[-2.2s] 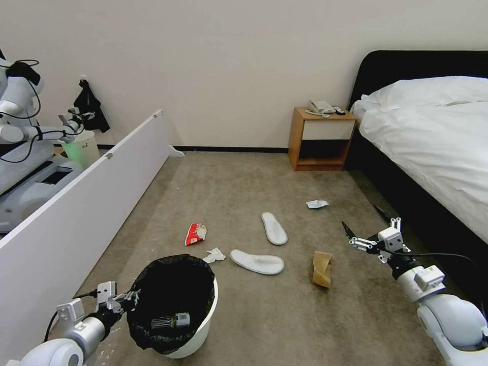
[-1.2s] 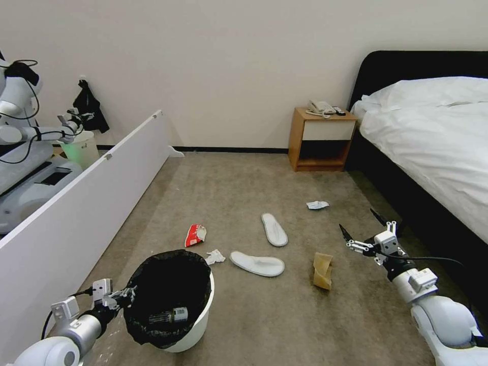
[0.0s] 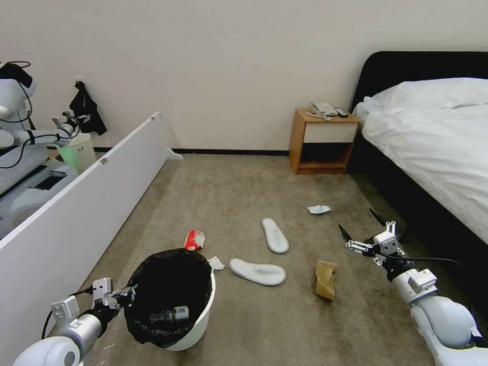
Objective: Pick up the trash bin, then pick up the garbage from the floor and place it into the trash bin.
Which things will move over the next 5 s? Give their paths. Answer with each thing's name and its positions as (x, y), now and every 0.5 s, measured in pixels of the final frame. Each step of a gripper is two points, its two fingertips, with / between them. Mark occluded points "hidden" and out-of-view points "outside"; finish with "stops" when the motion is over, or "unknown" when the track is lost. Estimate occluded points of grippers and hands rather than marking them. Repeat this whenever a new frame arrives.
brown paper bag: (326, 280) (329, 288) (332, 298) (336, 307) (339, 316) stops
white slipper: (258, 272) (259, 280) (260, 288) (260, 297) (261, 305) stops
robot's right gripper: (372, 212)/(341, 227) (371, 212)/(340, 227) (371, 211)/(339, 227) (370, 211)/(339, 227) (370, 213)/(339, 228) (397, 250)/(363, 256) (406, 309)/(372, 313) (374, 316)/(345, 318) (363, 312)/(337, 312) (352, 310)/(327, 310) (347, 318)/(322, 316)

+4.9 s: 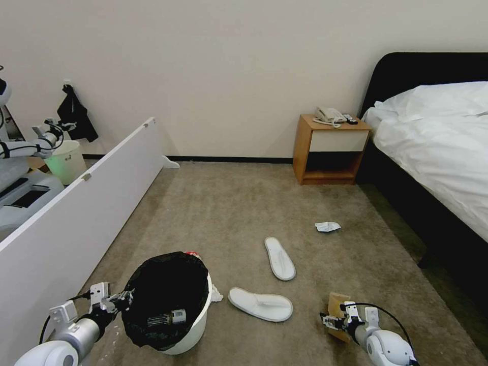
white trash bin with black liner: (167, 303) (168, 303) (168, 304) (170, 304) (175, 306) (182, 309) (199, 312) (204, 314) (206, 315) (208, 315) (210, 314)
brown paper bag: (339, 316) (340, 316) (343, 312) (352, 286) (329, 251) (282, 220) (228, 223) (220, 242) (222, 265) (225, 281) (215, 283)
robot's left gripper: (135, 287)/(137, 286) (136, 287)/(137, 287) (135, 288)/(136, 288) (137, 288)/(138, 287) (141, 288)/(142, 288) (151, 290)/(153, 289) (171, 288)/(172, 288) (182, 290)/(184, 290) stops
robot's right gripper: (346, 317)/(321, 315) (347, 319)/(329, 319) (338, 314)/(335, 314) (348, 288)/(348, 288) (342, 250)/(342, 250) (279, 231)/(279, 232) (225, 237)/(225, 237) (208, 259)/(208, 259) (224, 285)/(224, 285) (230, 296)/(230, 296) (221, 289)/(219, 297)

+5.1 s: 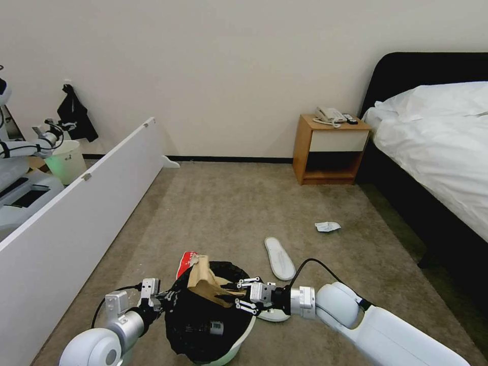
white trash bin with black liner: (210, 314) (209, 314) (182, 292) (155, 270) (146, 259) (143, 252) (144, 251) (145, 251) stops
brown paper bag: (212, 283) (213, 326) (189, 305) (164, 283) (156, 272) (155, 265) (157, 264) (158, 265) stops
white slipper: (261, 305) (261, 305) (261, 305) (261, 305) (261, 305) (261, 305) (261, 307) (263, 318) (264, 323) (264, 326) (265, 342)
robot's left gripper: (181, 288)/(183, 288) (181, 289)/(182, 289) (158, 276)/(160, 276) (114, 255)/(116, 255) (107, 244)/(109, 244) (102, 235)/(104, 234) (102, 235)/(104, 235) (104, 236)/(106, 235) stops
robot's right gripper: (220, 287)/(218, 298) (224, 273)/(218, 305) (245, 220)/(229, 254) (320, 173)/(293, 189) (355, 194)/(323, 200) (350, 198)/(318, 204) (348, 197)/(317, 203) stops

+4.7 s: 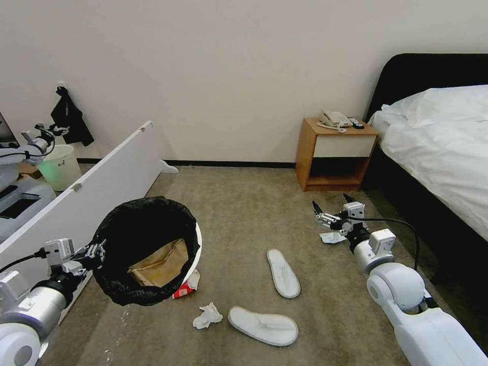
white trash bin with black liner: (147, 251) (148, 251) (149, 251) (150, 252) (152, 253) (155, 261) (156, 265) (150, 268) stops
brown paper bag: (160, 265) (161, 265) (162, 265) (163, 266) (165, 267) (167, 275) (168, 279) stops
white slipper: (264, 327) (266, 348) (268, 350) (273, 350) (278, 351) stops
robot's left gripper: (106, 235)/(107, 235) (106, 236)/(108, 235) (108, 236)/(109, 236) (109, 236)/(111, 236) (111, 238)/(113, 238) (116, 246)/(117, 246) (120, 255)/(122, 255) (112, 258)/(113, 257) stops
robot's right gripper: (345, 196)/(314, 203) (345, 196)/(314, 204) (344, 197)/(313, 205) (345, 199)/(314, 208) (328, 239)/(303, 257) (326, 323)/(329, 363) (328, 337)/outside (325, 342)/outside (305, 321)/(304, 355) (290, 325)/(289, 359) (284, 331)/(282, 365)

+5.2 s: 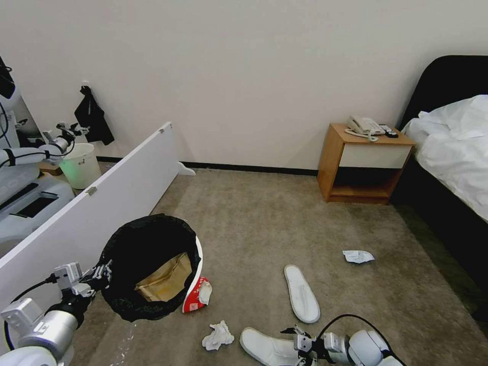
white trash bin with black liner: (151, 268) (152, 269) (153, 269) (155, 271) (158, 275) (161, 278) (179, 285) (188, 289) (192, 291) (195, 292) (188, 288)
brown paper bag: (165, 279) (167, 281) (167, 281) (168, 283) (171, 287) (174, 291) (190, 298) (197, 302) (201, 305) (204, 307) (197, 304)
white slipper: (278, 351) (279, 350) (283, 340) (295, 301) (303, 234) (271, 173) (216, 190) (191, 234) (192, 250) (198, 259) (191, 262)
robot's left gripper: (112, 256)/(113, 255) (113, 257)/(114, 257) (114, 258)/(116, 257) (117, 258)/(119, 258) (120, 263)/(121, 263) (123, 265)/(124, 264) (145, 268)/(146, 268) (154, 272)/(155, 272) (162, 275)/(163, 274) stops
robot's right gripper: (284, 333)/outside (282, 342)/(281, 361) (286, 349)/(286, 350) (302, 306)/(302, 306) (312, 227)/(312, 227) (278, 171)/(277, 172) (214, 203)/(214, 203) (191, 248)/(191, 248) (203, 267)/(203, 268) (211, 258)/(208, 264) (216, 246)/(204, 270)

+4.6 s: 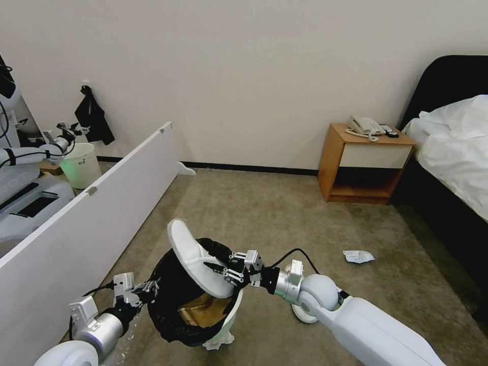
white trash bin with black liner: (195, 292) (186, 287) (177, 282) (172, 279) (172, 279) (172, 279) (174, 280) (176, 281) (178, 283) stops
brown paper bag: (204, 307) (195, 303) (186, 298) (181, 296) (182, 296) (182, 297) (184, 298) (186, 299) (187, 300) stops
white slipper: (200, 261) (189, 262) (177, 263) (171, 264) (171, 264) (172, 265) (173, 265) (175, 266) (176, 267) stops
robot's left gripper: (162, 275)/(163, 274) (161, 274)/(162, 274) (146, 271)/(148, 271) (135, 263)/(136, 262) (134, 263)/(136, 262) (134, 266)/(136, 265) (140, 267)/(141, 266) (140, 266)/(142, 266) (143, 268)/(144, 268) stops
robot's right gripper: (212, 256)/(207, 265) (218, 244)/(205, 271) (225, 205)/(207, 236) (293, 151)/(268, 171) (350, 200)/(322, 207) (390, 270)/(361, 271) (379, 275)/(351, 276) (364, 279)/(338, 284) (344, 284)/(320, 291) (321, 287)/(298, 293) (317, 289)/(294, 296)

